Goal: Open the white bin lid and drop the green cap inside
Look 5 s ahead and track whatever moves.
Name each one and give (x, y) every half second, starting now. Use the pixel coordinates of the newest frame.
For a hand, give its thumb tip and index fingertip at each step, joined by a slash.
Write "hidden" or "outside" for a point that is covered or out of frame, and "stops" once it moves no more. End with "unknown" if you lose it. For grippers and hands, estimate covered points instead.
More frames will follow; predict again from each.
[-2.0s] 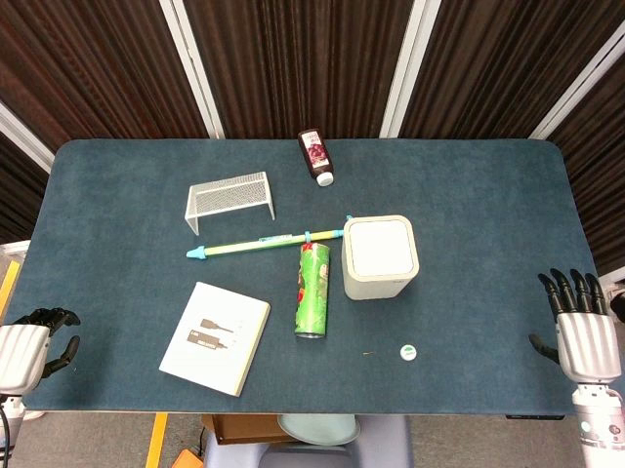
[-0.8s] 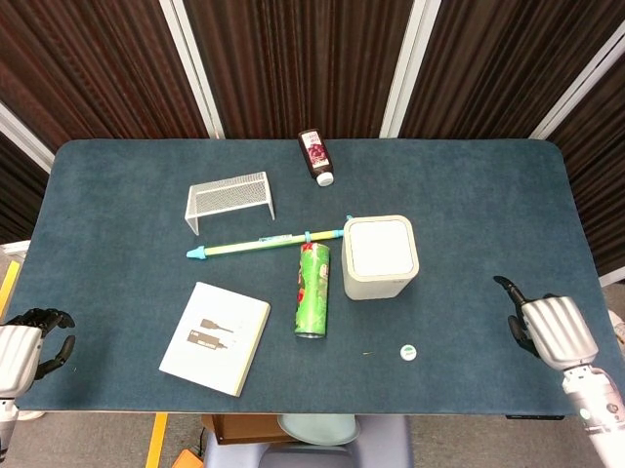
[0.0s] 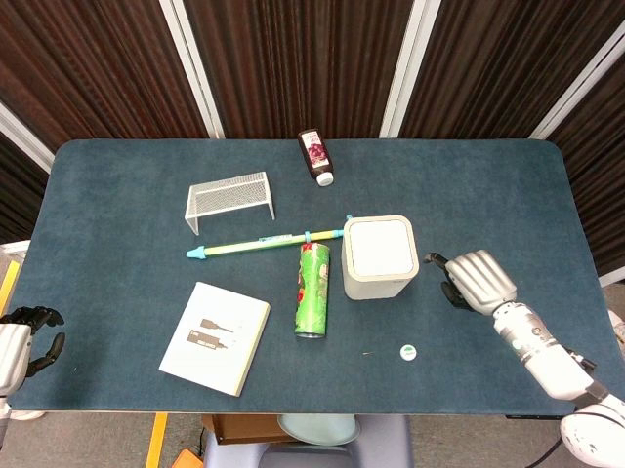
left robot hand: (62, 333)/(63, 323) (62, 334)/(63, 324) (69, 335)/(70, 326) stops
right robot hand: (443, 283)/(425, 259) (425, 285)/(406, 263) (416, 284)/(395, 263) (425, 281)/(406, 257) (454, 272)/(438, 236) (451, 319)/(434, 276) (447, 339)/(431, 303) (437, 349)/(422, 320) (426, 364)/(408, 334) (417, 369)/(400, 344) (418, 364)/(402, 342)

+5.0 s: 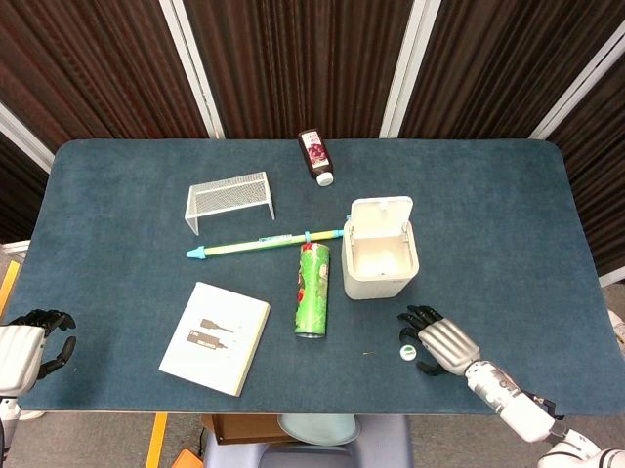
green and white bottle cap: (408, 352) (408, 352) (408, 352) (408, 352) (406, 351) (407, 351) (415, 330) (411, 280) (392, 251) (365, 269) hidden
right robot hand: (418, 364)/(402, 342) (417, 359)/(403, 343) (416, 359)/(404, 344) (415, 359)/(403, 343) (412, 359)/(400, 342) (414, 359)/(402, 344) (422, 337)/(411, 321) (417, 289)/(406, 270) (398, 260)/(387, 240) (407, 268)/(389, 224) (460, 301)/(450, 247)

